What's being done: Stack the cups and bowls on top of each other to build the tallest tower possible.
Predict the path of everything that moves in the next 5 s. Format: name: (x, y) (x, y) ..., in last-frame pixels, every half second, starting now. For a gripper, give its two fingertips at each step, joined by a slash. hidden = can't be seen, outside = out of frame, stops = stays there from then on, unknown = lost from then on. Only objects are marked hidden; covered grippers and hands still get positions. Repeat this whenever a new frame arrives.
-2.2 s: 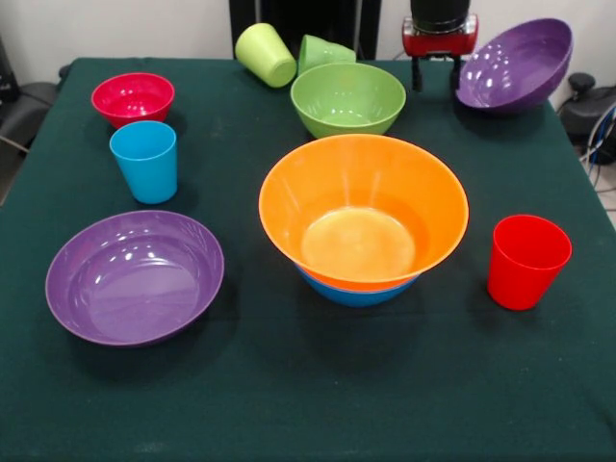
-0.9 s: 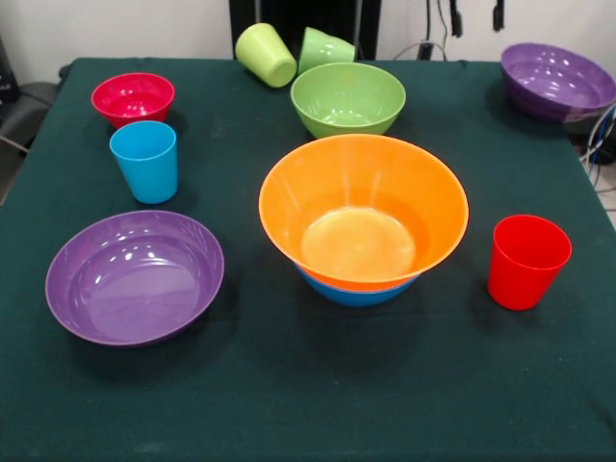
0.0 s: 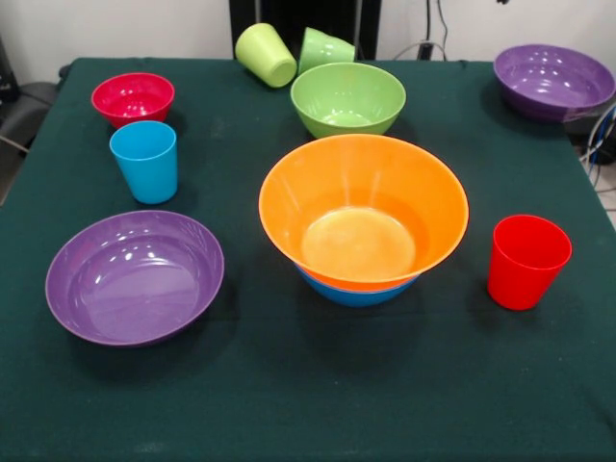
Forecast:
gripper: outside (540, 3)/(506, 11) (516, 16)/(485, 25) (499, 30)/(471, 41) (493, 44)/(466, 56) (497, 45)/(471, 59) (514, 41)/(488, 56) (519, 39)/(493, 54) (525, 40)/(499, 56) (533, 43)/(507, 60) (529, 61)/(529, 61)

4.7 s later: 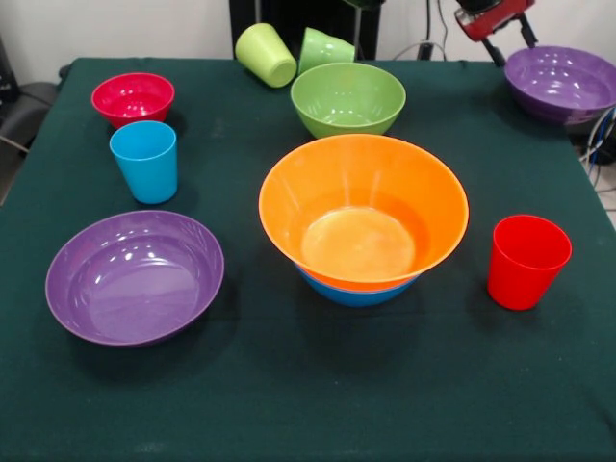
gripper: (532, 51)/(515, 61) (529, 63)/(529, 63) (526, 67)/(526, 67) (523, 68)/(523, 68) (512, 78)/(512, 78) (517, 83)/(489, 97) (506, 99)/(478, 111) (493, 106)/(464, 113) (481, 93)/(449, 95) (450, 98)/(417, 97) (425, 119)/(391, 116)

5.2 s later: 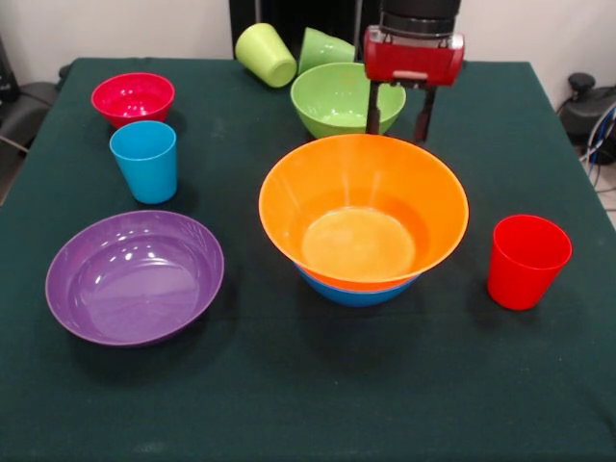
large orange bowl: (363, 212) (361, 219) (360, 224) stops
gripper: (417, 140)/(381, 136) (391, 177)/(356, 172) (376, 186)/(342, 180) (383, 190)/(349, 184) (411, 179)/(376, 174) (461, 150)/(426, 148) (465, 139)/(432, 138) (435, 112)/(404, 109) (412, 90)/(381, 87) (401, 94)/(370, 90) (383, 120)/(354, 116)

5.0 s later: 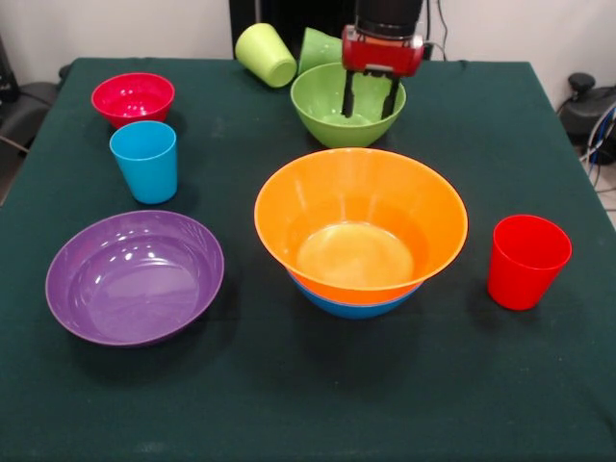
gripper: (384, 119)/(355, 115) (376, 129)/(348, 126) (378, 129)/(350, 127) (392, 120)/(362, 117) (407, 101)/(376, 98) (414, 97)/(382, 94) (418, 97)/(386, 95) (424, 100)/(392, 98) (426, 115)/(397, 114) (409, 134)/(385, 133) (393, 135)/(383, 134)

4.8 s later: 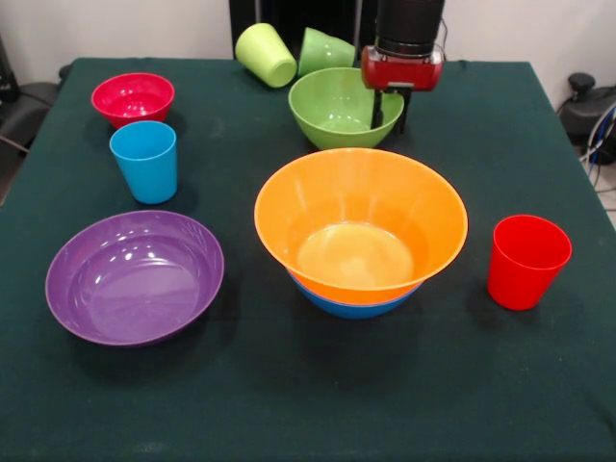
green bowl: (346, 109) (345, 109) (338, 93) (342, 53) (356, 15) (377, 15) (376, 67) (356, 145) (339, 211) (351, 226) (362, 231)
gripper: (394, 134)/(384, 134) (393, 135)/(383, 134) (383, 121)/(382, 120) (395, 73)/(395, 73) (412, 30)/(412, 30) (444, 27)/(444, 27) (450, 88)/(450, 88) (425, 177)/(425, 177) (406, 241)/(406, 241) (423, 257)/(382, 250) (437, 263)/(394, 256)

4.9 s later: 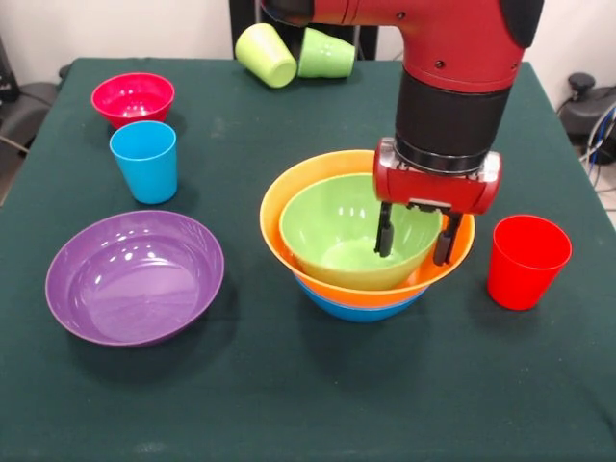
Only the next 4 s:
gripper: (435, 264)/(393, 256) (473, 187)/(427, 181) (498, 66)/(448, 62) (502, 66)/(455, 64) (455, 81)/(415, 81) (396, 85)/(361, 85) (354, 82)/(321, 83) (284, 69)/(252, 68) (213, 58)/(181, 55)

